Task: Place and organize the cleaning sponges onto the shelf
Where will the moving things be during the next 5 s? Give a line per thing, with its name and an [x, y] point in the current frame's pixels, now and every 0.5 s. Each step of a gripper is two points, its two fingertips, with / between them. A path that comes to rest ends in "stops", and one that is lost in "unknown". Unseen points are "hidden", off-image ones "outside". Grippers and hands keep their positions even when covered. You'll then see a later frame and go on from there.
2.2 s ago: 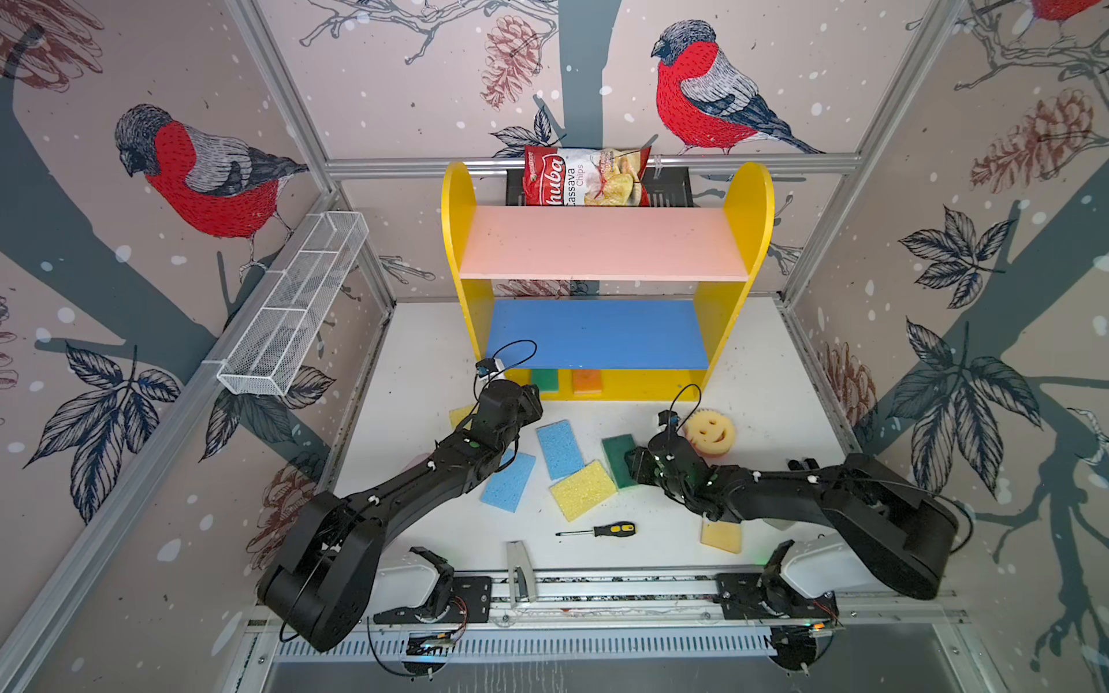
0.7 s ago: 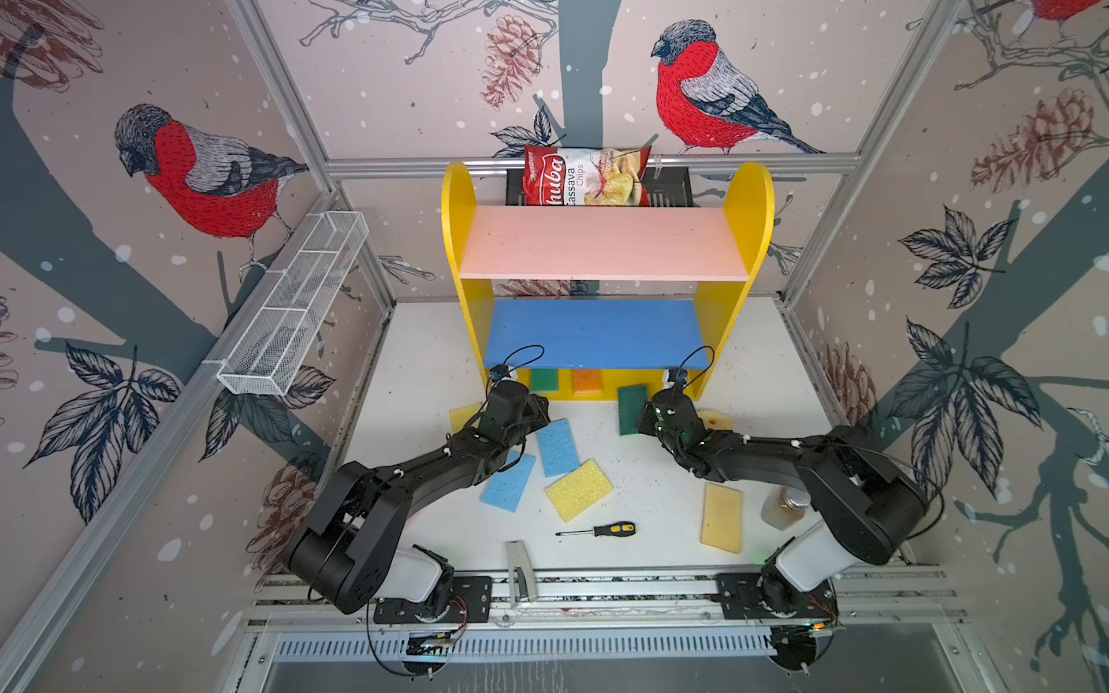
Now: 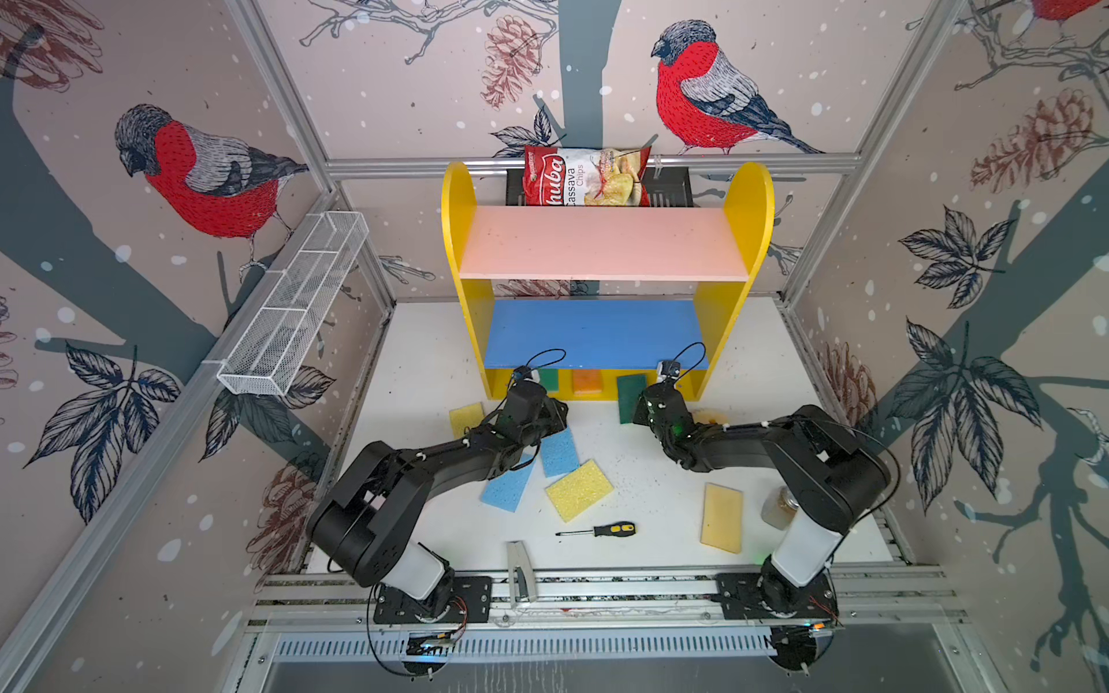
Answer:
dark green sponge: [632, 398] [633, 398] [634, 398] [634, 398] [634, 397] [638, 390] [638, 386] [636, 383] [636, 379] stops
robot's left gripper: [558, 411]/[567, 407] [607, 413]/[617, 411] [614, 412]/[624, 411] [559, 394]/[571, 391] [541, 396]/[555, 392] [541, 399]/[555, 395] [546, 402]/[559, 397] stops
robot's right gripper: [643, 394]/[648, 395] [641, 392]/[657, 395] [645, 416]/[647, 416] [629, 443]/[630, 443] [634, 431]/[634, 431] [632, 418]/[632, 418] [645, 420]/[646, 421] [650, 413]/[650, 413] [650, 407]/[650, 407] [638, 405]/[638, 406] [630, 403]/[630, 403]

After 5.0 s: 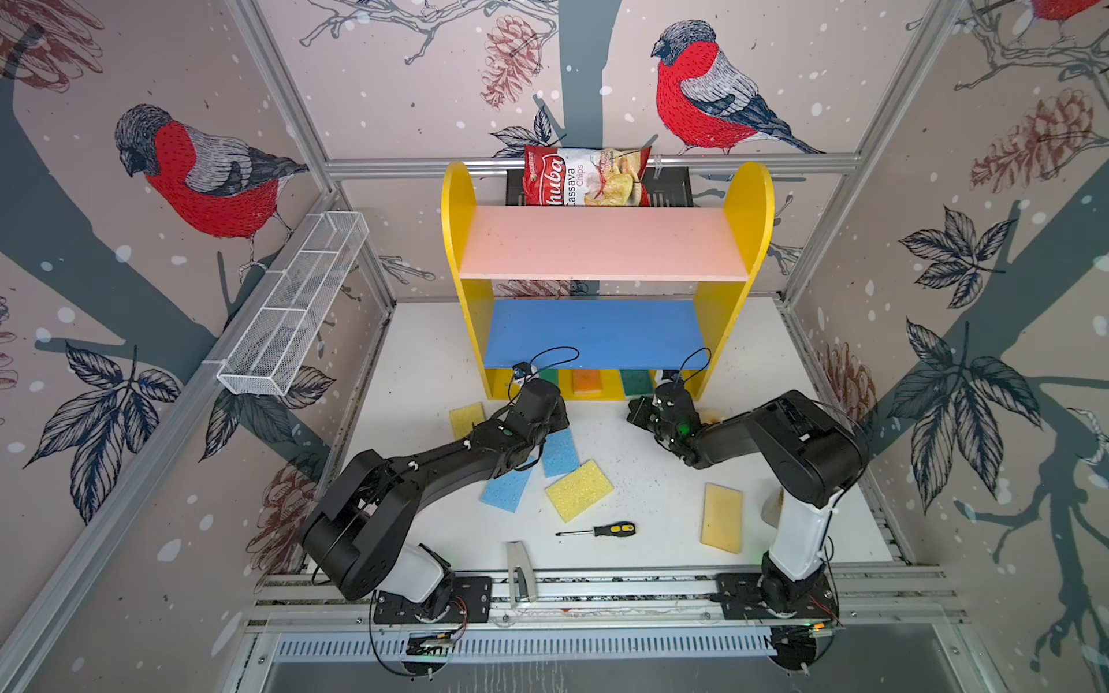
robot's left gripper: [548, 407]/[561, 403] [549, 408]/[562, 404] [549, 407]/[563, 403] [551, 407]/[564, 402] [551, 408]/[564, 404] [552, 408]/[565, 403] [553, 407]/[566, 403] [551, 409]/[565, 404] [546, 409]/[557, 405] [540, 412]/[541, 411] [531, 417]/[532, 416]
robot's right gripper: [631, 404]/[631, 404] [652, 411]/[653, 411] [644, 400]/[645, 400] [634, 398]/[634, 398] [642, 406]/[642, 406] [655, 406]/[655, 406] [648, 401]/[648, 401] [647, 399]/[647, 399] [648, 412]/[648, 412] [650, 426]/[650, 426] [650, 425]/[650, 425]

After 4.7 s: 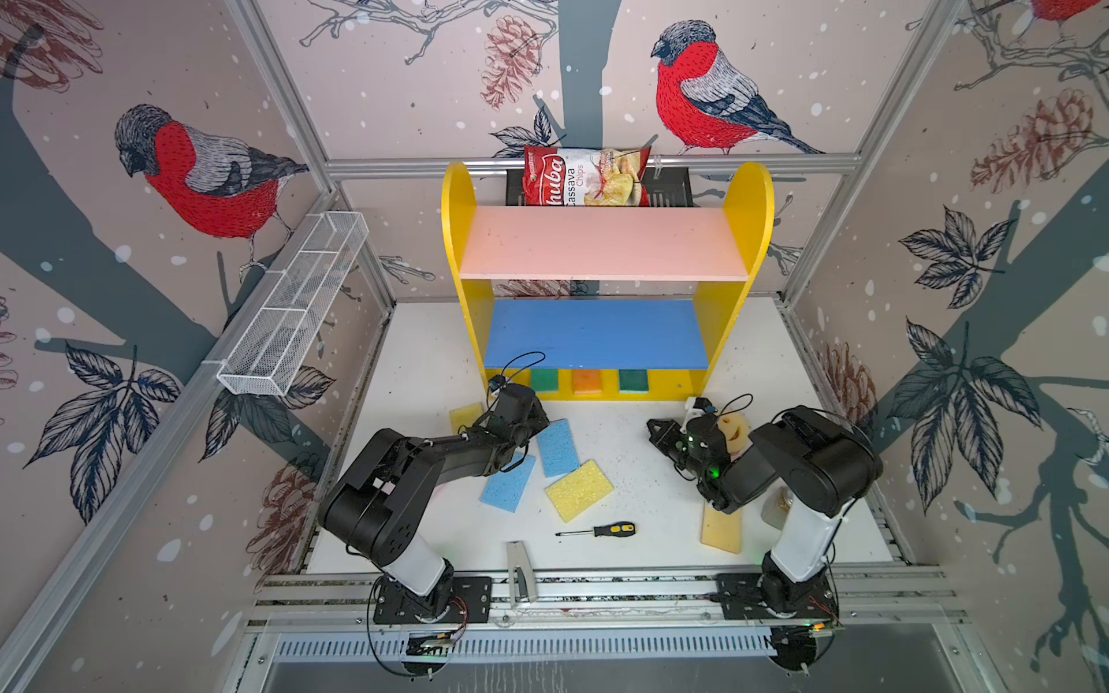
robot's left gripper: [537, 413]/[538, 412] [533, 409]/[534, 408] [536, 401]/[536, 401] [537, 398]/[537, 397] [536, 395]/[536, 394] [534, 396]/[534, 395] [537, 406]/[537, 405] [542, 403]/[542, 403] [487, 394]/[505, 382] [437, 414]/[472, 389] [441, 418]/[475, 393]
robot's right gripper: [650, 426]/[651, 426] [649, 424]/[650, 425] [647, 421]/[647, 421] [646, 420]/[646, 420] [646, 419]/[647, 419] [646, 419]/[646, 419] [647, 424]/[647, 424] [615, 423]/[615, 423] [620, 433]/[621, 434] [609, 433]/[630, 429] [564, 446]/[587, 438]

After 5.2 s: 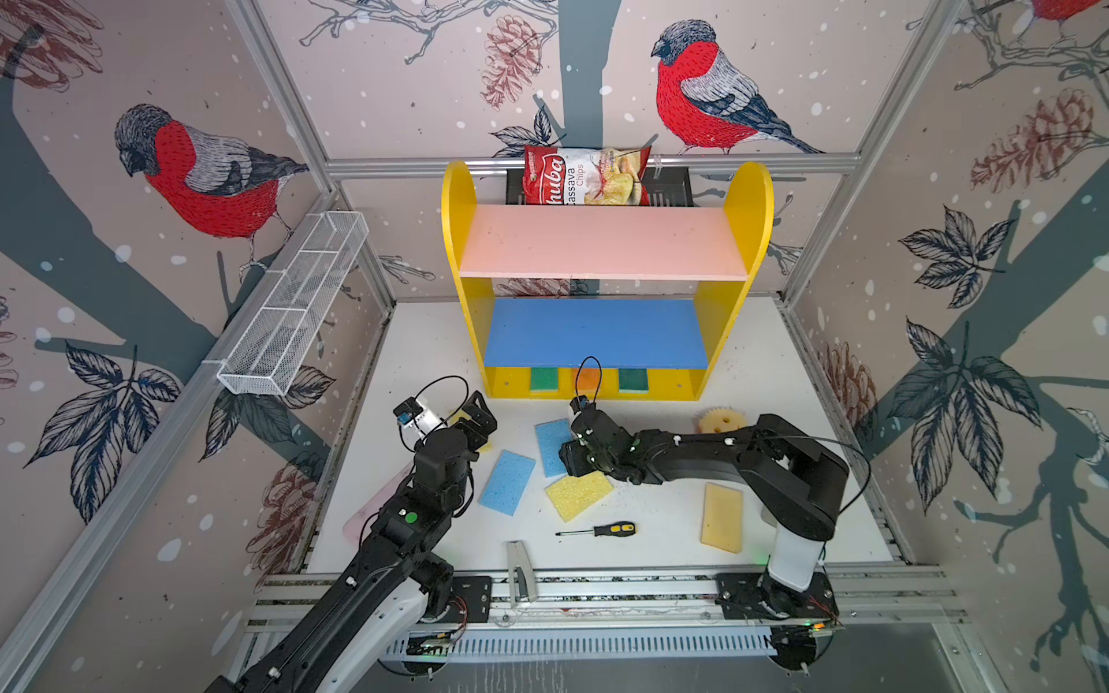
yellow rectangular sponge: [579, 490] [579, 490] [575, 485] [585, 464] [583, 437] [566, 418] [565, 403] [569, 393] [574, 381] [568, 370] [555, 360]
robot's left gripper: [444, 419]/[478, 394] [443, 424]/[477, 398] [451, 411]/[485, 386] [451, 402]/[485, 378] [456, 388]/[493, 368] [491, 377]/[528, 371] [531, 379]/[559, 380] [551, 384]/[568, 386] [576, 385]/[577, 385] [562, 366]/[563, 366] [550, 360]/[550, 360]
robot's right gripper: [560, 454]/[582, 447] [562, 452]/[584, 442] [591, 481]/[609, 471] [605, 459]/[606, 459] [612, 423]/[613, 423] [583, 402]/[584, 402] [584, 386]/[584, 385] [586, 377]/[587, 377] [590, 373]/[599, 364] [616, 376]/[637, 361] [585, 365]/[588, 354]

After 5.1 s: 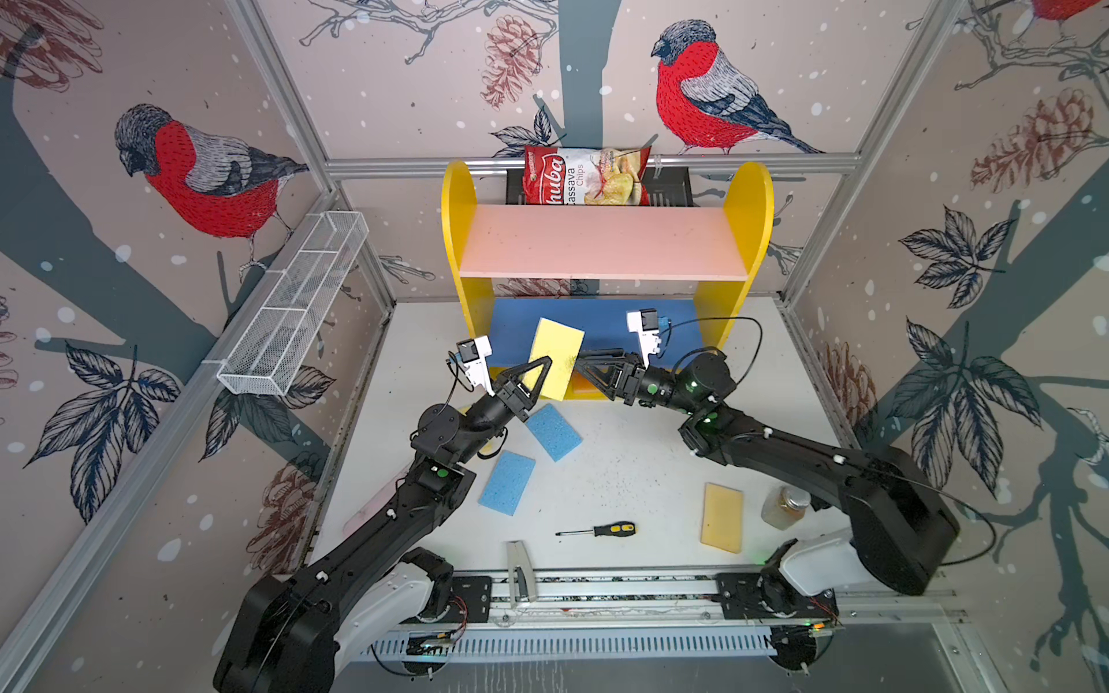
yellow rectangular sponge: [553, 359] [546, 360] [549, 359] [553, 348] [544, 339] stops
robot's left gripper: [549, 359]/[549, 359] [542, 360]/[543, 361] [534, 359]/[548, 362] [489, 366]/[517, 363] [478, 377]/[509, 370] [477, 379]/[507, 369] [483, 371]/[514, 360] [490, 370]/[521, 359] [496, 368]/[529, 355] stops
robot's right gripper: [577, 364]/[577, 355] [563, 362]/[561, 361] [559, 360]/[559, 360] [560, 342]/[561, 342] [551, 342]/[552, 342] [544, 326]/[545, 326] [547, 330]/[548, 330] [551, 330]/[551, 330] [547, 331]/[548, 331] [545, 333]/[556, 331] [552, 332]/[575, 327]

